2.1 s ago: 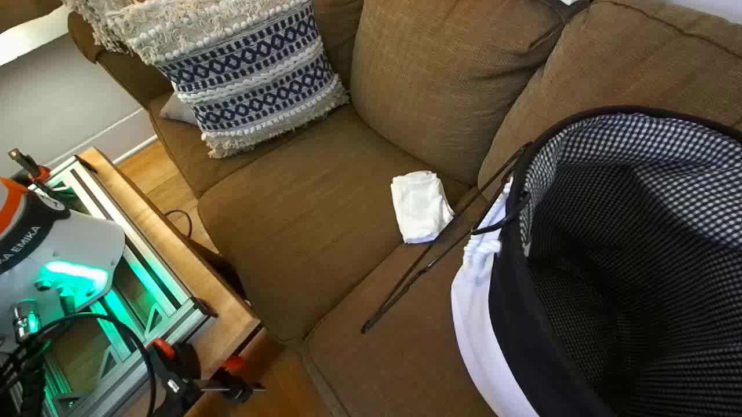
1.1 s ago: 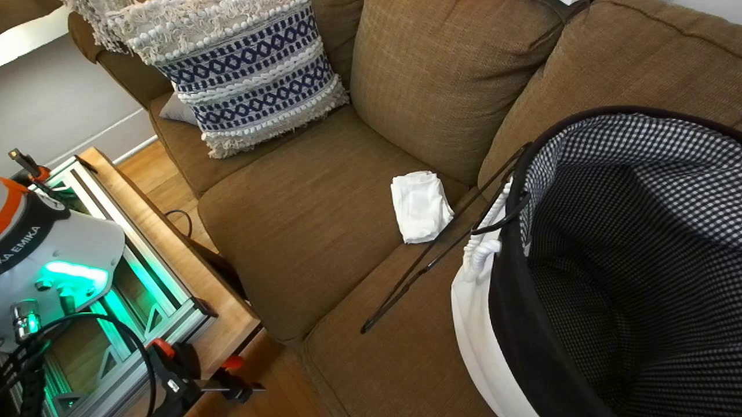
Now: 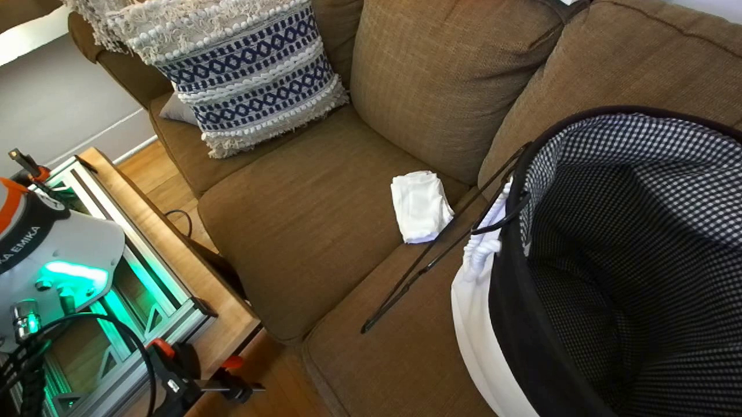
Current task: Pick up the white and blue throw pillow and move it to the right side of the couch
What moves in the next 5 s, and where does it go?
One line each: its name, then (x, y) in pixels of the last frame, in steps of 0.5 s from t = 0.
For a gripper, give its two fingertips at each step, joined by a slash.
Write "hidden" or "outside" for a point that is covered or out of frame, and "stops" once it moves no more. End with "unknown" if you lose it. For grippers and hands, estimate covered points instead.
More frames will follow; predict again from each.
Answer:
white and blue throw pillow: (241, 66) (241, 66) (241, 66) (241, 66) (241, 66) (241, 66) (241, 66) (241, 66) (235, 58) (203, 22) (187, 15)

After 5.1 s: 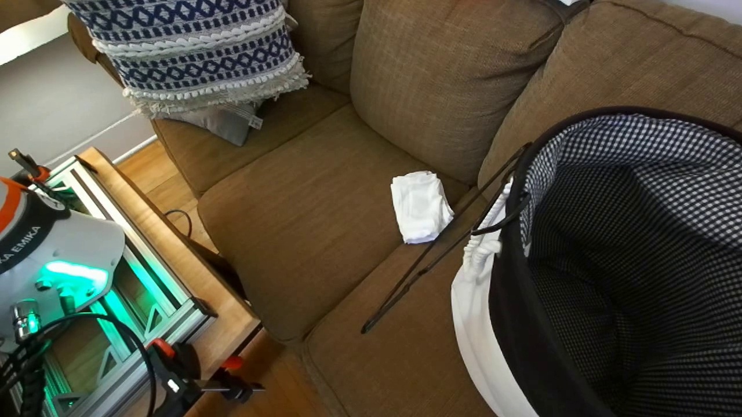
white and blue throw pillow: (185, 15) (185, 19) (185, 14) (174, 29) (183, 47) (214, 70) (254, 104) (272, 121) (292, 132) (299, 138) (305, 138)
robot gripper: outside outside outside outside outside outside outside (279, 24)/(268, 20) (296, 32)/(285, 28) (304, 31)/(293, 27) (307, 41)/(296, 39)

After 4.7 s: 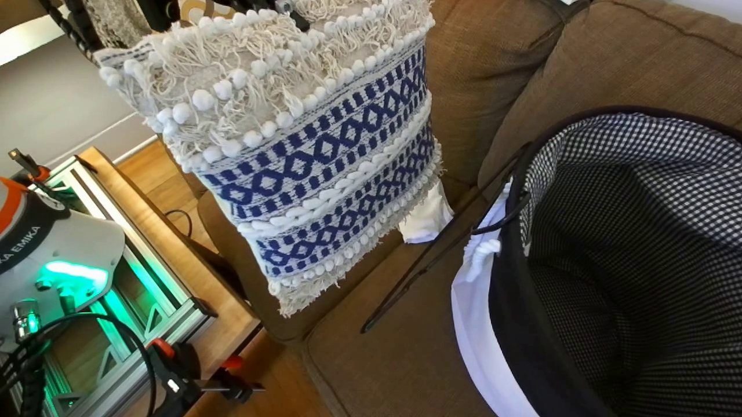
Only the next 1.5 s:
white and blue throw pillow: (299, 140) (310, 137) (332, 144) (410, 257)
robot gripper: (305, 28)/(293, 24) (309, 53)/(299, 51) (330, 79)/(320, 79) outside

